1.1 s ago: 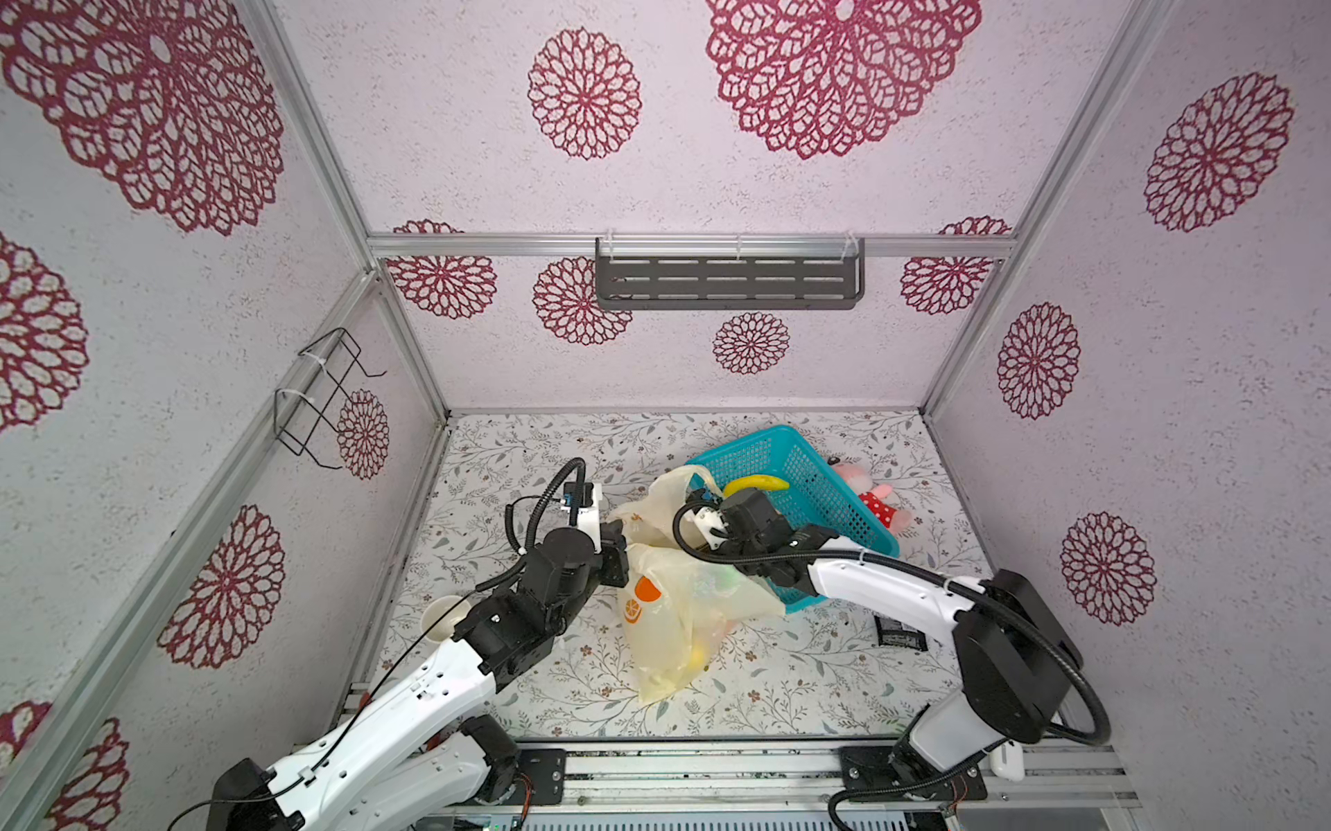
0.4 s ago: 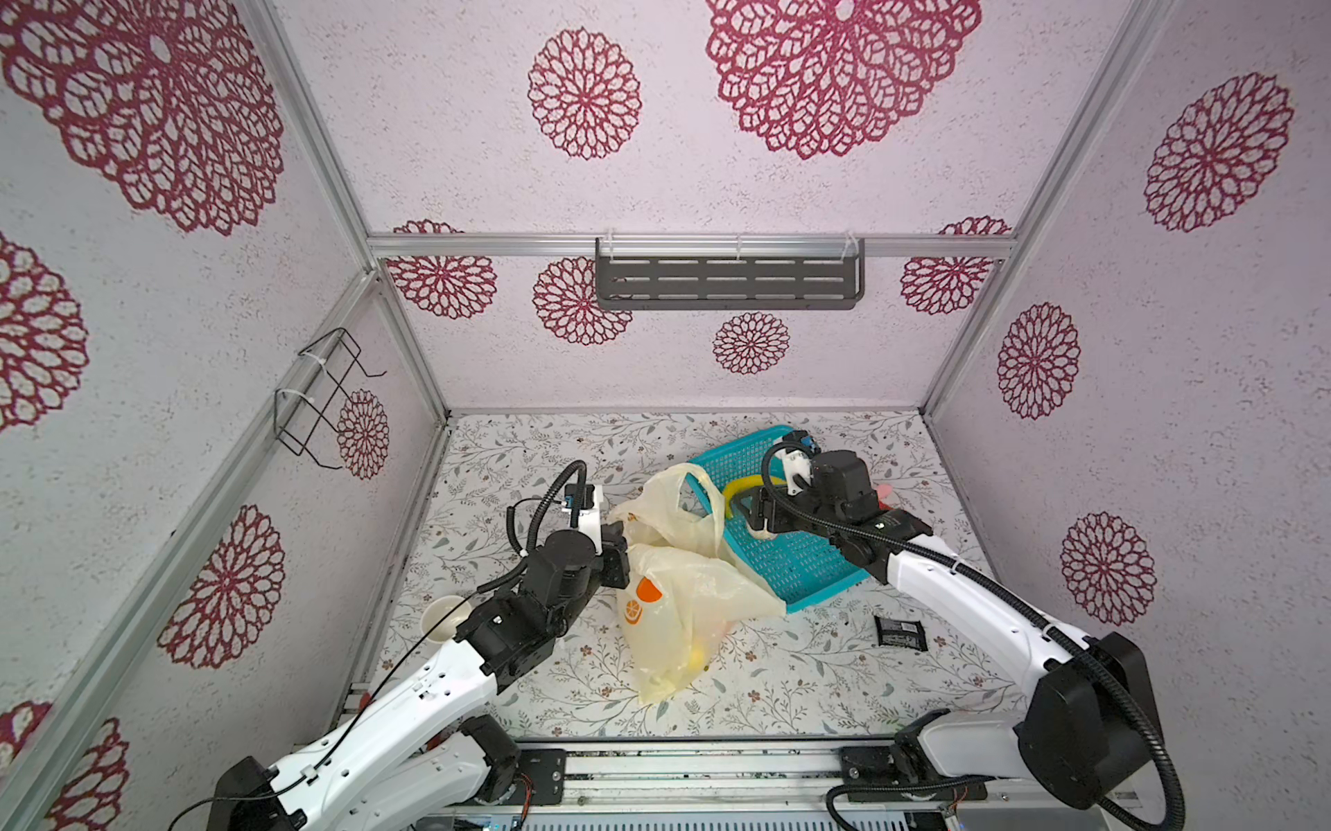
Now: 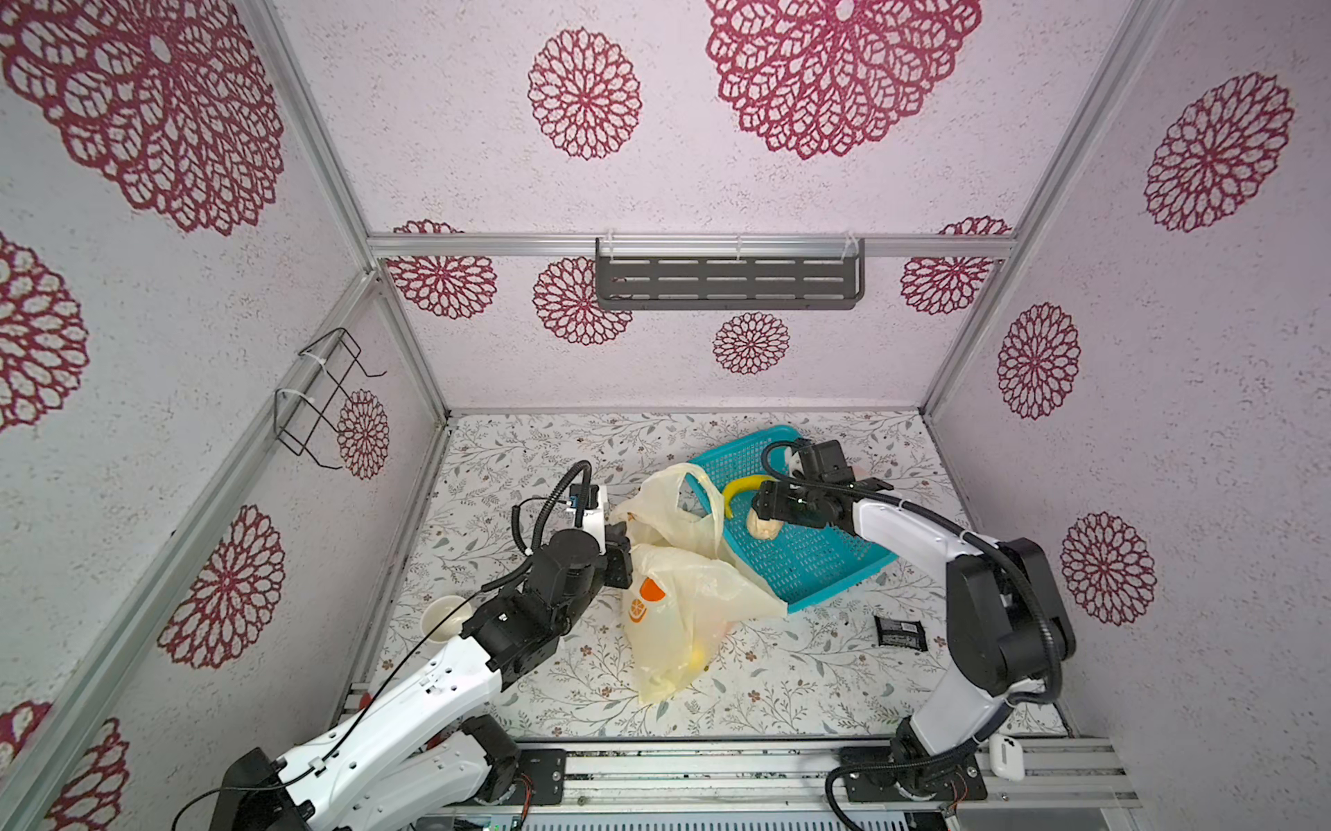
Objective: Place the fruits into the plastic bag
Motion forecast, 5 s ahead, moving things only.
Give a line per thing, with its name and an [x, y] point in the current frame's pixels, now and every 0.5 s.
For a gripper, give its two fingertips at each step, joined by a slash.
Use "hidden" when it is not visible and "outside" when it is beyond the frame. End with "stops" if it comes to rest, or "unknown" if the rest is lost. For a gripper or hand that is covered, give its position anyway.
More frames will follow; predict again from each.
pale peach: [761, 526] [757, 524] [761, 494] hidden hidden hidden hidden hidden hidden hidden hidden
robot's right gripper: [753, 503]/[789, 509] [749, 511]/[774, 516] [757, 485]/[780, 487] [700, 589]/[719, 579] [700, 573]/[732, 557] [750, 475]/[789, 477] [741, 461]/[775, 471] [737, 469]/[768, 476] [744, 505]/[775, 513] [742, 518]/[755, 520] [757, 466]/[764, 466]

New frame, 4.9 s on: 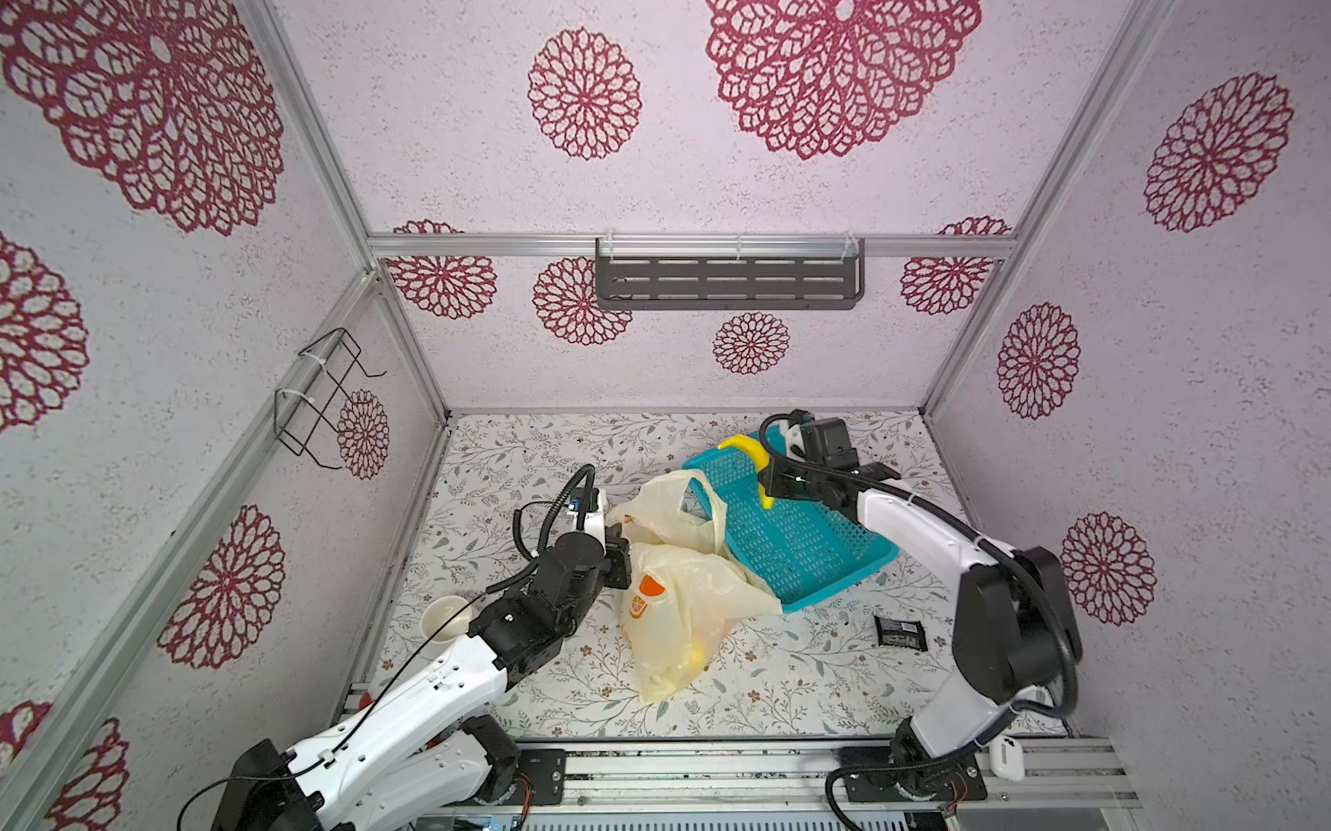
translucent cream plastic bag: [682, 586] [682, 586] [678, 587] [672, 589] [668, 584] [666, 568] stops
yellow banana: [753, 461] [695, 519] hidden hidden hidden hidden hidden hidden hidden hidden hidden
robot's left gripper: [619, 528]/[620, 528] [616, 525]/[617, 525] [611, 524]/[612, 524] [590, 527]/[591, 527] [581, 534]/[582, 534] [571, 531]/[573, 531] [543, 524]/[556, 519] [516, 507]/[569, 492] [412, 591]/[469, 551] [423, 588]/[475, 557] [436, 540]/[488, 517]
robot's right gripper: [759, 477]/[765, 478] [706, 558]/[714, 555] [702, 563]/[730, 551] [702, 527]/[733, 516] [687, 497]/[688, 497] [688, 427]/[689, 427] [698, 447]/[736, 432] [834, 483]/[882, 500] [885, 549]/[944, 570] [862, 514]/[919, 529] [866, 518]/[924, 530]

